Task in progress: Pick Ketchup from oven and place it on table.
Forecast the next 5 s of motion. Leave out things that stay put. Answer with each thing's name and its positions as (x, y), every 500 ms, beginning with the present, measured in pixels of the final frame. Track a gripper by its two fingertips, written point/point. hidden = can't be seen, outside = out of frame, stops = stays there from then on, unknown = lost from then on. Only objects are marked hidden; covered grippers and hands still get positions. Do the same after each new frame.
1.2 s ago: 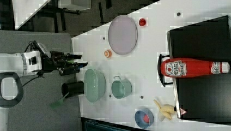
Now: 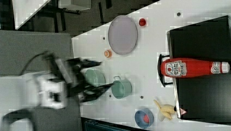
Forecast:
red ketchup bottle: (194, 68) (194, 68) (194, 68) (190, 66) (175, 59) (159, 52) (146, 51) (135, 56) (123, 61) (122, 66) (138, 71)
black robot gripper: (102, 63)/(114, 84) (148, 54)/(157, 78) (172, 53)/(177, 76) (172, 57)/(176, 76) (160, 54)/(167, 72) (148, 50)/(158, 67) (138, 51)/(148, 66) (131, 58)/(139, 68) (124, 65)/(129, 70) (126, 71)/(128, 73) (141, 75)/(144, 77)

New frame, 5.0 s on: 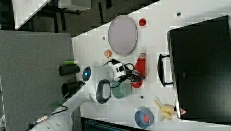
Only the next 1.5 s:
black robot gripper: (143, 75)/(145, 78) (112, 70)/(116, 78) (81, 65)/(87, 79) (64, 62)/(70, 79)

